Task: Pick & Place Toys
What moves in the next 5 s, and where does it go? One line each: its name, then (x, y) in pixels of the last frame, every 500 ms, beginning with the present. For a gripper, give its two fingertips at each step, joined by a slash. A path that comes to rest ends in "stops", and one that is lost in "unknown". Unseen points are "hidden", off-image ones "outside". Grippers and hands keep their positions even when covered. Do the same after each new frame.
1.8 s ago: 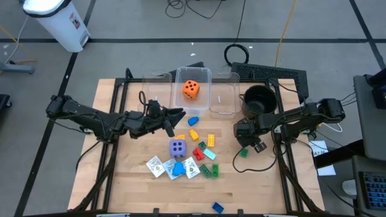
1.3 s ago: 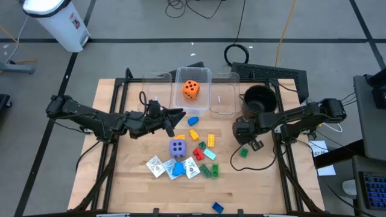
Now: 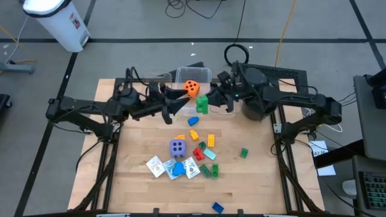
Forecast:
green toy block: (203, 105) (198, 102) (197, 101) (196, 100) (196, 97) (196, 93) (196, 92) (193, 92) (187, 91) (181, 90) (191, 101)
robot's left gripper: (189, 91)/(191, 98) (194, 94)/(196, 103) (202, 97)/(203, 105) (201, 98)/(203, 103) (202, 98)/(203, 103) (202, 97)/(203, 105) (201, 96)/(203, 100) (201, 96)/(203, 101) (195, 91)/(196, 96) (181, 91)/(183, 96) (187, 107)/(188, 112)
robot's right gripper: (198, 100)/(198, 100) (194, 98)/(194, 98) (193, 96)/(193, 96) (193, 94)/(193, 94) (193, 91)/(193, 91) (194, 86)/(194, 86) (194, 87)/(194, 86) (195, 86)/(194, 85) (200, 82)/(197, 79) (208, 82)/(203, 76) (206, 97)/(204, 88)

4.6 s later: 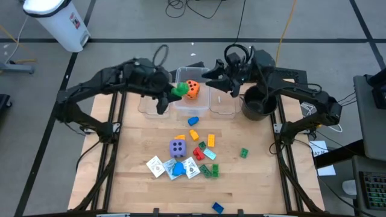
green toy block: (180, 90) (193, 104) (197, 107) (198, 106) (198, 106) (199, 103) (205, 89) (212, 82) (217, 81) (221, 80) (221, 80)
robot's left gripper: (181, 93)/(182, 99) (191, 109)/(191, 114) (194, 107)/(195, 113) (195, 108)/(196, 114) (195, 108)/(197, 114) (195, 106)/(197, 114) (177, 79)/(181, 89) (168, 72)/(171, 82) (179, 90)/(179, 99) (178, 81)/(180, 90) (176, 75)/(178, 83)
robot's right gripper: (206, 84)/(202, 78) (207, 102)/(206, 93) (201, 108)/(200, 99) (198, 108)/(198, 100) (197, 109)/(197, 105) (198, 108)/(197, 104) (205, 91)/(206, 87) (212, 85)/(215, 82) (220, 81)/(224, 80) (219, 80)/(223, 79) (219, 84)/(223, 83)

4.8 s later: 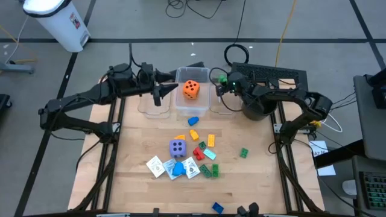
green toy block: (224, 79) (217, 81) (210, 83) (208, 82) (213, 84) (217, 85) stops
clear plastic box: (192, 91) (189, 91) (186, 91) (183, 90) stops
orange die: (191, 89) (188, 89) (185, 89) stops
robot's right gripper: (220, 82)/(225, 81) (217, 86)/(221, 85) (208, 86)/(211, 84) (205, 86)/(209, 83) (209, 85)/(213, 83) (215, 86)/(219, 85) (214, 86)/(220, 84) (214, 80)/(220, 78) (224, 90)/(227, 89) (236, 111)/(236, 111) (251, 117)/(251, 117)

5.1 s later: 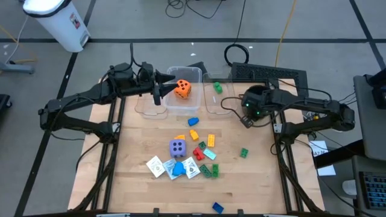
robot's left gripper: (176, 77)/(178, 84) (176, 79)/(179, 86) (176, 89)/(177, 97) (172, 115)/(172, 123) (163, 131)/(163, 141) (161, 134)/(162, 144) (159, 145)/(159, 155) (152, 156)/(156, 166) (159, 166)/(167, 170) (162, 183)/(170, 183) (167, 181)/(175, 180)
robot's right gripper: (252, 116)/(252, 116) (254, 114)/(254, 113) (242, 108)/(242, 108) (224, 119)/(224, 119) (217, 129)/(216, 129) (215, 134)/(215, 133) (206, 151)/(206, 151) (210, 152)/(210, 151) (217, 167)/(217, 162) (226, 172)/(221, 166) (224, 172)/(219, 166)

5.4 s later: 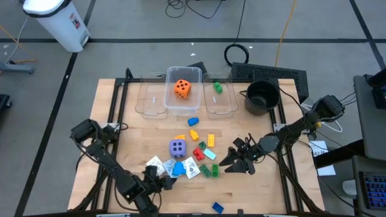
light blue packet: (173, 169) (173, 169) (173, 169) (173, 168) (174, 168) (176, 166) (167, 145) (147, 101) (148, 95) (169, 103) (185, 104)
bright blue toy block: (179, 169) (179, 169) (179, 169) (179, 168) (182, 169) (187, 170) stops
robot's left gripper: (171, 180)/(177, 179) (167, 174)/(173, 174) (166, 176)/(172, 175) (169, 173)/(175, 171) (172, 170)/(174, 169) (174, 174)/(176, 174) (170, 147)/(172, 148) (148, 100)/(149, 101) (148, 99)/(150, 101) (168, 104)/(168, 106) (189, 103)/(189, 105)
robot's right gripper: (224, 172)/(219, 166) (223, 169)/(218, 164) (222, 168)/(218, 163) (222, 168)/(218, 163) (222, 167)/(218, 162) (222, 167)/(218, 162) (222, 164)/(217, 158) (220, 150)/(215, 145) (215, 127)/(212, 124) (200, 114)/(201, 108) (200, 112)/(200, 106)

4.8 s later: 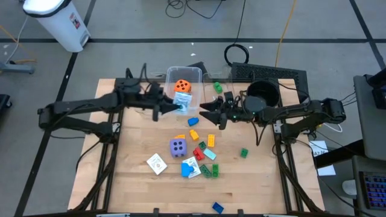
light blue packet: (182, 103) (191, 104) (193, 111) (192, 118) (193, 119) (196, 120) (196, 118) (195, 118) (195, 114) (196, 103) (197, 99)
robot's left gripper: (181, 104)/(181, 106) (194, 107)/(193, 108) (192, 115)/(191, 117) (189, 116)/(189, 119) (192, 120)/(192, 122) (193, 121)/(193, 123) (194, 119)/(193, 121) (195, 110)/(194, 112) (201, 99)/(199, 106) (196, 90)/(197, 102) (194, 86)/(197, 99)
robot's right gripper: (200, 112)/(200, 106) (199, 109)/(201, 103) (200, 104)/(200, 101) (200, 113)/(200, 110) (200, 115)/(200, 111) (200, 115)/(200, 113) (200, 114)/(200, 113) (200, 111)/(200, 110) (200, 111)/(200, 110) (202, 96)/(202, 96) (202, 95)/(203, 95)

